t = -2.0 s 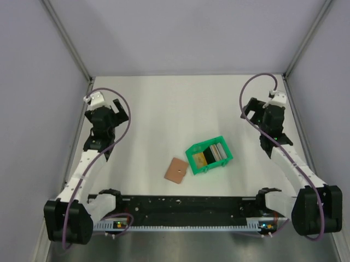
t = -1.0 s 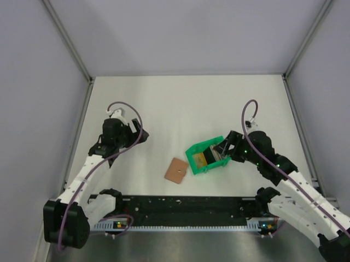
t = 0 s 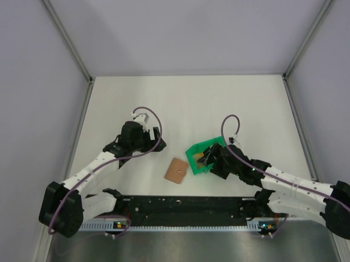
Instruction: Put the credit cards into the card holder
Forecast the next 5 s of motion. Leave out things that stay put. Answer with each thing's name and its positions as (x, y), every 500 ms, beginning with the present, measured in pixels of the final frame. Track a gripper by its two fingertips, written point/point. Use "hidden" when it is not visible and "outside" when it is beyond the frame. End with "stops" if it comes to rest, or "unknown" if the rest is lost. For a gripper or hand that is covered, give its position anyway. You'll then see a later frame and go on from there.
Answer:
brown leather card holder: (177, 170) (177, 170) (177, 170) (177, 170) (177, 170) (177, 170) (177, 169) (177, 162) (177, 165) stops
green plastic bin: (209, 155) (209, 152) (209, 147) (209, 143) (209, 142) stops
gold credit card: (200, 160) (201, 156) (201, 151) hidden hidden hidden hidden hidden hidden hidden hidden
robot's left gripper: (150, 145)/(165, 144) (150, 145)/(165, 144) (152, 146)/(167, 145) (153, 150)/(167, 150) (157, 169)/(169, 168) (165, 171)/(175, 171) (171, 172)/(171, 172) (170, 158)/(170, 158) (171, 165)/(171, 165) stops
robot's right gripper: (198, 161)/(210, 169) (198, 155)/(211, 165) (203, 143)/(216, 153) (203, 146)/(216, 150) (188, 170)/(197, 167) (181, 171)/(186, 169) (179, 173)/(185, 171) (180, 169)/(186, 166) (181, 166)/(186, 163) (179, 167)/(183, 164) (179, 168)/(181, 166)

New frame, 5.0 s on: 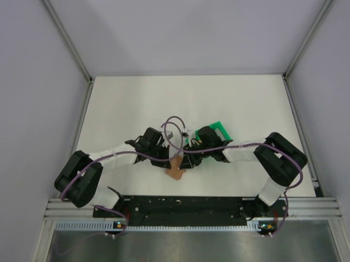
robot's left gripper: (170, 167)/(170, 167) (170, 167)/(170, 167) (169, 167)/(169, 167) (169, 168)/(169, 168) (169, 166)/(169, 166) (161, 162)/(167, 161) (145, 159)/(160, 157) (142, 162)/(157, 159) (148, 163)/(163, 161) (149, 156)/(164, 154) (146, 157)/(163, 154)
robot's right gripper: (179, 168)/(181, 166) (179, 170)/(180, 169) (180, 171)/(180, 171) (179, 174)/(179, 174) (184, 184)/(185, 182) (187, 169)/(190, 167) (172, 162)/(175, 161) (184, 173)/(185, 173) (183, 174)/(184, 174) (186, 172)/(187, 172) (173, 171)/(173, 171)

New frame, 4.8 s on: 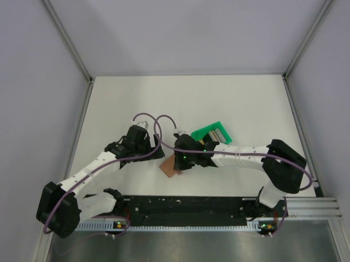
robot's left gripper: (146, 157)/(163, 154) (147, 157)/(163, 154) (150, 159)/(165, 157) (150, 160)/(165, 158) (154, 160)/(168, 158) (160, 164)/(170, 163) (163, 172)/(172, 170) (158, 168)/(171, 165) (146, 164)/(163, 161) (147, 164)/(164, 161) (150, 164)/(167, 162)
robot's right gripper: (174, 168)/(175, 168) (178, 179)/(178, 179) (177, 176)/(178, 176) (175, 167)/(176, 167) (182, 176)/(183, 176) (183, 176)/(183, 176) (188, 171)/(189, 171) (188, 167)/(193, 166) (185, 155)/(191, 155) (202, 145)/(210, 144) (215, 143)/(223, 142)

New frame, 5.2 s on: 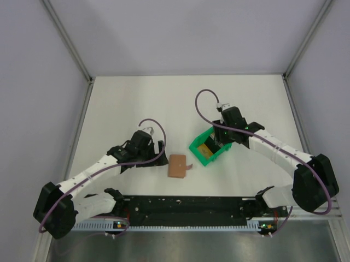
robot's left gripper: (150, 164)/(167, 162) (151, 163)/(168, 162) (151, 164)/(168, 162) (151, 164)/(168, 162) (153, 164)/(169, 162) (164, 155)/(180, 153) (180, 145)/(195, 144) (188, 142)/(202, 140) (190, 145)/(202, 143) stops
robot's right gripper: (215, 140)/(224, 138) (209, 144)/(220, 138) (216, 139)/(221, 136) (218, 137)/(219, 136) (214, 139)/(215, 139) (214, 137)/(220, 136) (214, 137)/(220, 135) (214, 136)/(222, 135) (214, 138)/(220, 137) (213, 139)/(218, 137) (205, 143)/(210, 142)

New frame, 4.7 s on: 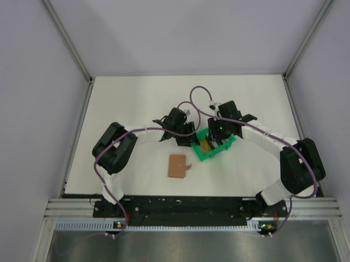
gold credit card: (205, 147) (203, 147) (202, 148) (202, 149) (201, 150) stops
robot's right gripper: (209, 140)/(213, 139) (207, 142)/(213, 141) (210, 141)/(218, 139) (205, 145)/(212, 144) (201, 147)/(209, 146) stops

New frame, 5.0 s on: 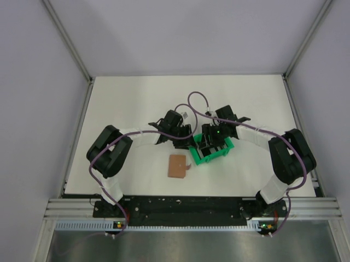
green plastic bin: (212, 147) (212, 148) (213, 147) (215, 145) (215, 147) (215, 151) (210, 156) (207, 159) (206, 157) (208, 155) (213, 151)
gold credit card: (200, 151) (199, 152) hidden hidden hidden hidden hidden (202, 157) (202, 156) (204, 154) (212, 149)
robot's left gripper: (190, 148)/(197, 147) (190, 148)/(197, 147) (189, 149)/(196, 147) (193, 150)/(194, 150) (194, 150)/(194, 150) (194, 148)/(194, 148) (194, 144)/(194, 144) (194, 142)/(194, 142) (194, 141)/(194, 141) (192, 142)/(192, 142) (194, 154)/(194, 154)
robot's right gripper: (200, 148)/(207, 148) (199, 147)/(209, 146) (201, 148)/(211, 147) (198, 148)/(208, 147) (201, 148)/(208, 147) (203, 150)/(207, 149) (196, 154)/(201, 154) (195, 153)/(200, 154) (195, 150)/(199, 152) (198, 148)/(199, 149) (204, 145)/(206, 145)

